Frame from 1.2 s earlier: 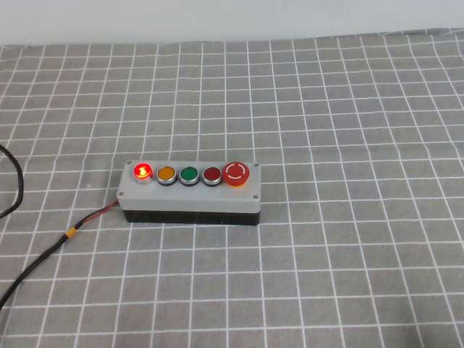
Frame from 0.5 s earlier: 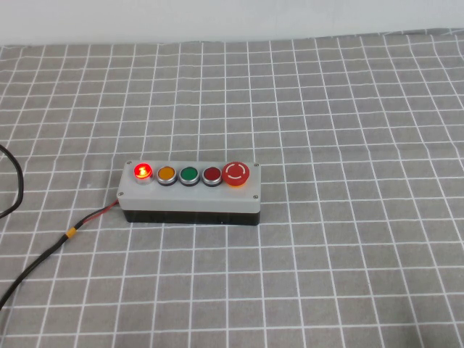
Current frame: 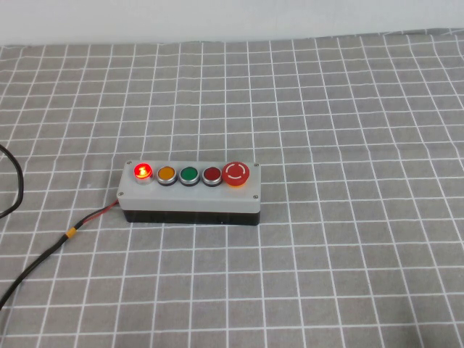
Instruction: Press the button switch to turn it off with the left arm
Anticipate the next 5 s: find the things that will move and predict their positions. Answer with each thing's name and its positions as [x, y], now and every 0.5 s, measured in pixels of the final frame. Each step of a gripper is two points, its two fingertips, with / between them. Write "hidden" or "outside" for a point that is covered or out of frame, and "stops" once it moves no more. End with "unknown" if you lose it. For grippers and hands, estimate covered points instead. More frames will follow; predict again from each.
robot's left gripper: outside outside outside outside outside [79, 163]/[79, 163] [124, 158]/[124, 158] [145, 160]/[145, 160] [144, 145]/[144, 145] [141, 166]/[141, 166] [141, 168]/[141, 168]

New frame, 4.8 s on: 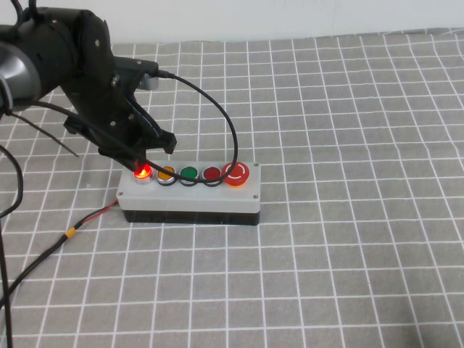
robot's left gripper: [141, 168]/[141, 168] [142, 170]/[142, 170] [125, 153]/[125, 153] [16, 130]/[16, 130] outside outside [4, 296]/[4, 296] outside [2, 318]/[2, 318] [0, 335]/[0, 335] [0, 335]/[0, 335]

